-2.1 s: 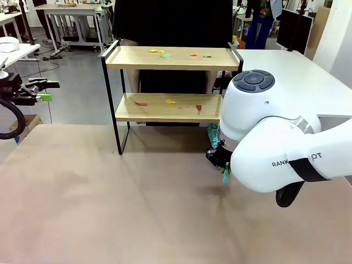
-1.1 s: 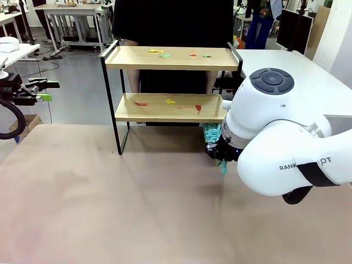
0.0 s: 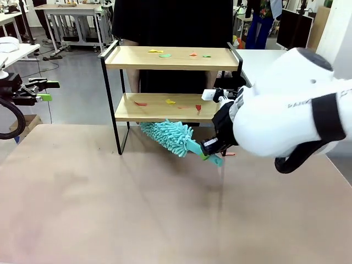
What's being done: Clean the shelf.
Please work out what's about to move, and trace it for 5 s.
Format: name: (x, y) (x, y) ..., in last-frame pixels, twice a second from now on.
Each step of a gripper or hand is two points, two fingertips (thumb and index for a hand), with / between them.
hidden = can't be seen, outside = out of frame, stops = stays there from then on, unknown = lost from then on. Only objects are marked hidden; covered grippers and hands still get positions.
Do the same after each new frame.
turquoise microfiber duster: (178, 141) (179, 147) (209, 151) (260, 167) (265, 172) stops
hand on the right: outside outside outside outside outside outside outside outside (143, 86)/(139, 89) (142, 92)/(139, 97) (142, 92)/(138, 97)
robot's right gripper: (205, 157)/(202, 158) (218, 161)/(216, 163) (263, 160)/(261, 162) (334, 170)/(334, 173) (342, 174)/(342, 177) stops

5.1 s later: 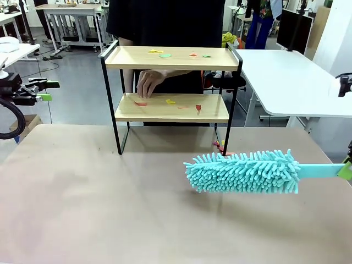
turquoise microfiber duster: (265, 172) (249, 163) (233, 155) (217, 147) (201, 134) (185, 121) (165, 116) (145, 111) (139, 103) (135, 100) (133, 97)
hand on the left: (136, 114)/(134, 120) (140, 114)/(137, 120) (143, 114)/(140, 120) (146, 114)/(144, 120) (145, 115)/(143, 121) (145, 115)/(142, 121) (145, 115)/(142, 121) outside outside outside outside
robot's right gripper: (342, 174)/(342, 177) (342, 174)/(342, 177) (334, 171)/(334, 174) (281, 155)/(279, 158) (229, 147)/(225, 148) (223, 148)/(219, 149) (196, 143)/(191, 144) (167, 136)/(162, 136) (151, 132)/(146, 132) (143, 119)/(138, 118) (134, 117)/(129, 116)

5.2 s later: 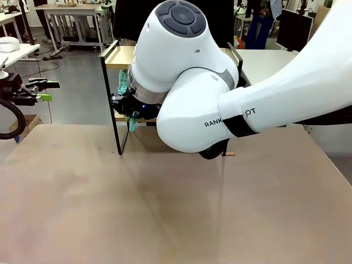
turquoise microfiber duster: (132, 96) (130, 104) (130, 104) (155, 99) (184, 103) (212, 103) (223, 103) (224, 104) (225, 100) (217, 95) (192, 100)
robot's right gripper: (132, 119)/(128, 118) (129, 131)/(125, 130) (129, 131)/(125, 130) (151, 124)/(147, 123) (182, 132)/(178, 131) (218, 132)/(214, 131) (233, 129)/(228, 129) (232, 131)/(228, 130) (232, 123)/(227, 122) (230, 117)/(225, 117) (219, 121)/(214, 122)

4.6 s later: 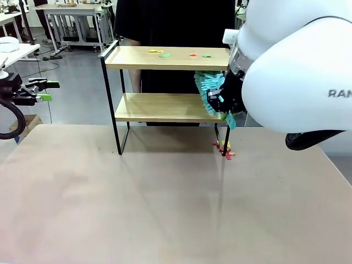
turquoise microfiber duster: (216, 95) (186, 102) (171, 136) (216, 172) (274, 190) (288, 194) stops
hand on the left: (144, 116)/(141, 122) (144, 116)/(141, 122) outside (143, 117)/(141, 123) (143, 117)/(141, 123) (143, 117)/(141, 123) (143, 117)/(141, 123) (145, 115)/(143, 121) (176, 53)/(175, 59) (183, 40)/(182, 47) (183, 41)/(181, 48)
robot's right gripper: (228, 117)/(223, 117) (217, 124)/(213, 124) (224, 144)/(221, 146) (286, 176)/(285, 179) outside outside stops

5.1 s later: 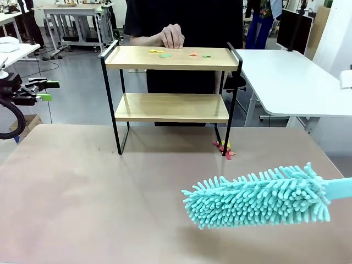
turquoise microfiber duster: (289, 195) (289, 195) (250, 154) (211, 114) (183, 84) (158, 56) (135, 32) (122, 25) (115, 23) (113, 27) (114, 34)
hand on the left: (183, 41)/(181, 48) (183, 41)/(181, 48) (182, 37)/(181, 42) (180, 32)/(181, 37) (169, 57)/(169, 62) (155, 90)/(154, 95) (144, 116)/(142, 122) stops
robot's right gripper: outside outside outside (308, 128)/(309, 128) (220, 70)/(217, 69) (172, 52)/(167, 50) (169, 54)/(163, 52) (146, 49)/(140, 46) (122, 37)/(116, 35) (108, 43)/(102, 41) (103, 52)/(98, 50)

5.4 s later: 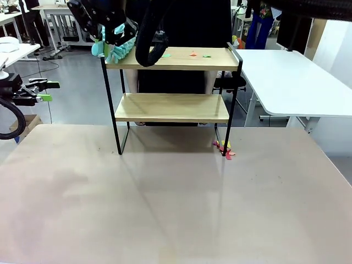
turquoise microfiber duster: (114, 40) (123, 40) (132, 41) (140, 42) (174, 45) (208, 48) (235, 50) (233, 42) (224, 36) (190, 40) (157, 44)
long yellow paper scrap: hidden hidden hidden (158, 51) (177, 67) (195, 82) (207, 103) (194, 142) (183, 174) stops
large green paper scrap: (166, 56) (166, 56) (166, 56) (166, 56) (187, 72) (209, 88) (225, 101) (218, 106) (213, 109) stops
small orange paper scrap: (194, 54) (194, 54) (194, 54) (194, 54) (209, 77) (224, 99) (233, 121) (216, 139) (203, 153) stops
small green paper scrap: (207, 56) (207, 56) (207, 56) (207, 56) hidden hidden hidden hidden (241, 167) stops
robot's right gripper: (106, 51)/(101, 48) (110, 57)/(104, 54) (109, 56)/(104, 54) (135, 53)/(130, 51) (175, 64)/(170, 63) (214, 72)/(209, 71) (251, 67)/(245, 66) (246, 69)/(240, 68) (245, 33)/(239, 32) (227, 27)/(222, 25) (228, 56)/(225, 54)

